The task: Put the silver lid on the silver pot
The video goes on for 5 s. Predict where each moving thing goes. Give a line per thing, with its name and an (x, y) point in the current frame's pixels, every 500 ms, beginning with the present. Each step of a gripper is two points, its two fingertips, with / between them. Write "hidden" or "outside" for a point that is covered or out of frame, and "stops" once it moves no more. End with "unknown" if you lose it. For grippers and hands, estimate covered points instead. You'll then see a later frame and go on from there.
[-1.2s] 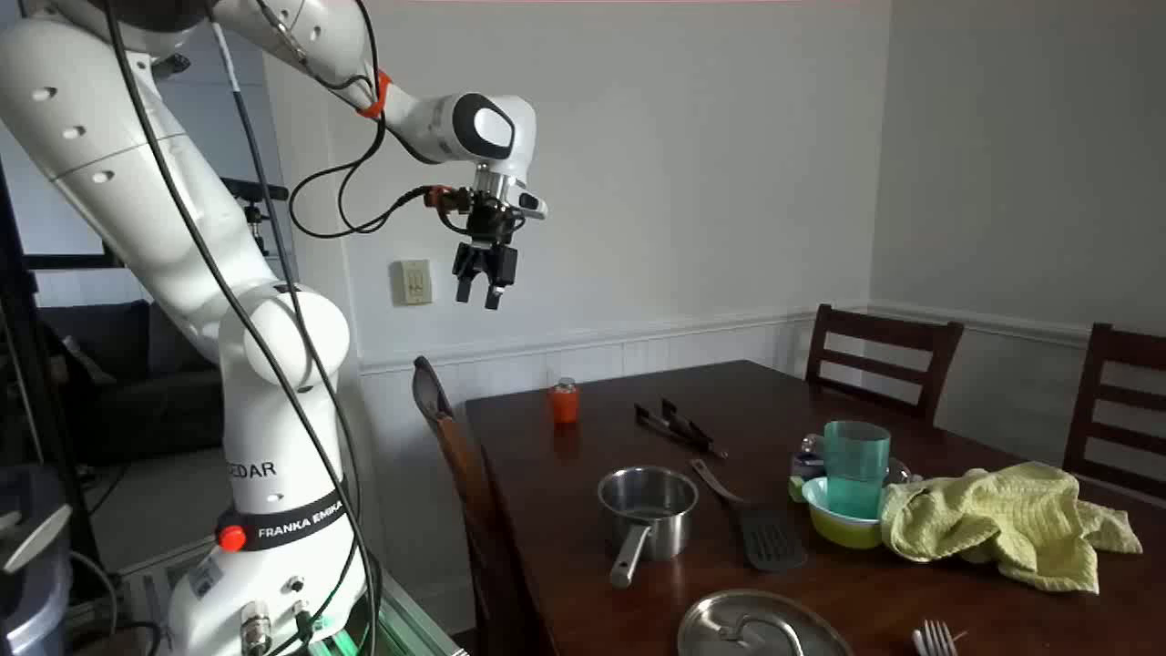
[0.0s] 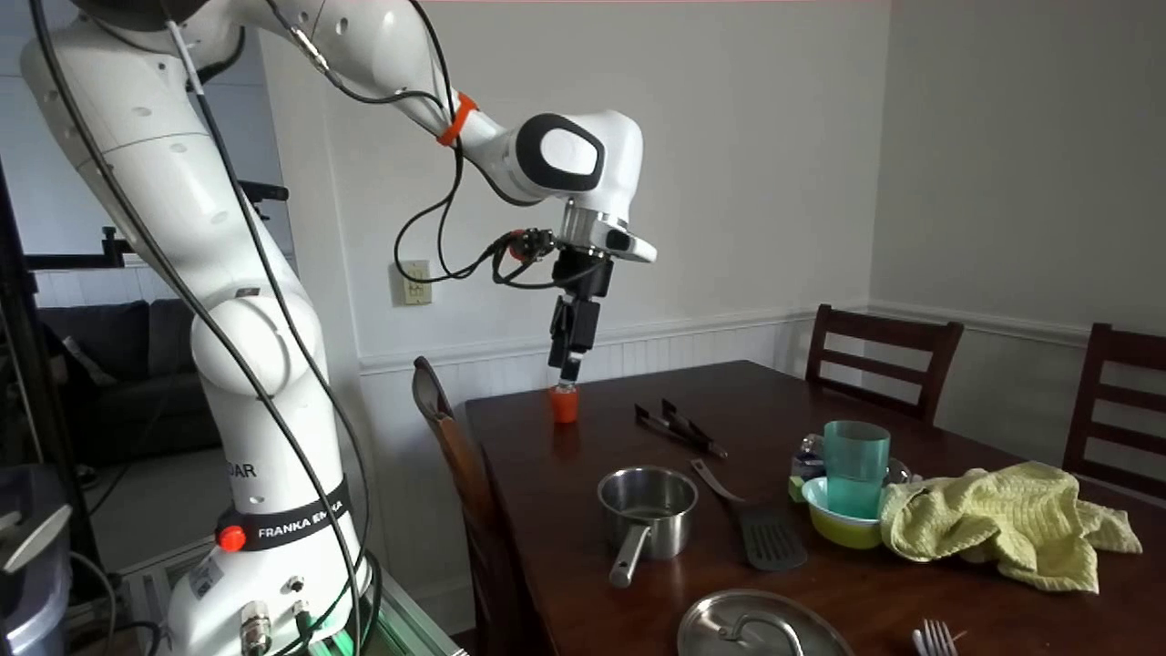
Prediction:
silver lid: (765, 640) (765, 640) (765, 640) (765, 640) (765, 640) (765, 640) (765, 640) (766, 638) (770, 614) (776, 536) (729, 474)
gripper: (570, 379)/(558, 368) (616, 469)/(622, 443) (617, 495)/(630, 466) (669, 547)/(693, 508) (723, 593)/(749, 545) (745, 632)/(767, 578) (749, 646)/(766, 597) (760, 638)/(766, 618) (767, 625)/(770, 616) (780, 528)/(781, 520) (726, 435)/(725, 429)

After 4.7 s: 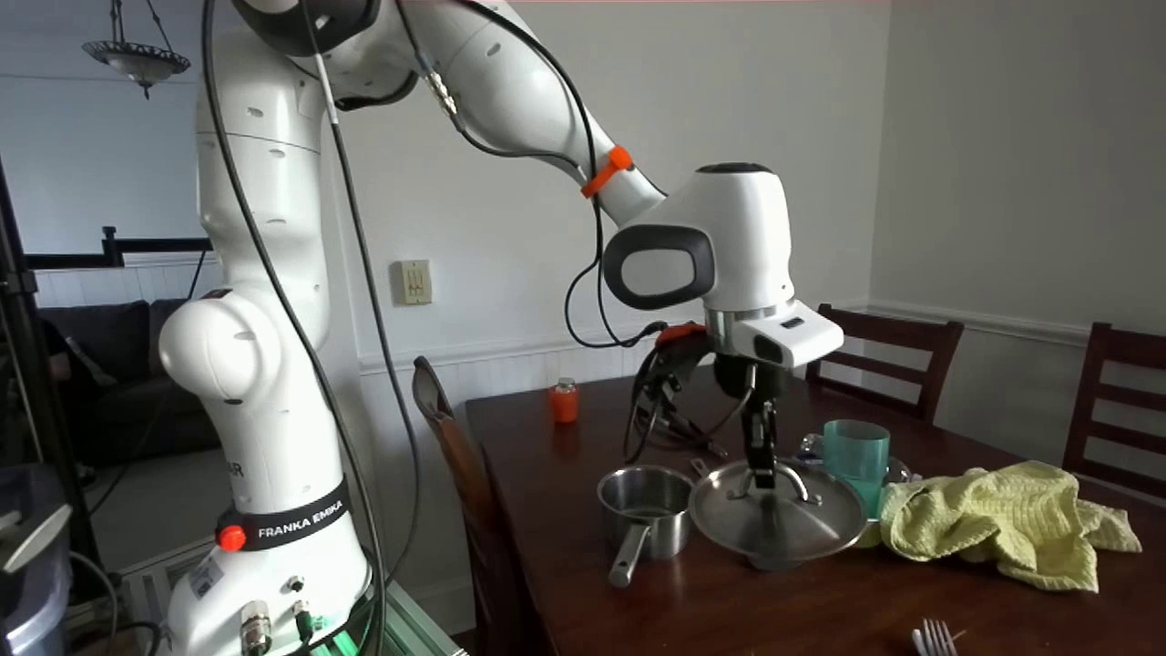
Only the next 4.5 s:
silver lid: (778, 510) (705, 456) (645, 463) (642, 477) (639, 477) (640, 483) (647, 489) stops
gripper: (767, 488)/(768, 481) (703, 427)/(702, 422) (644, 447)/(645, 442) (638, 461)/(638, 456) (634, 460)/(635, 455) (635, 467)/(636, 461) (645, 474)/(645, 468) (654, 482)/(654, 467) (661, 482)/(659, 451) (667, 475)/(663, 442)

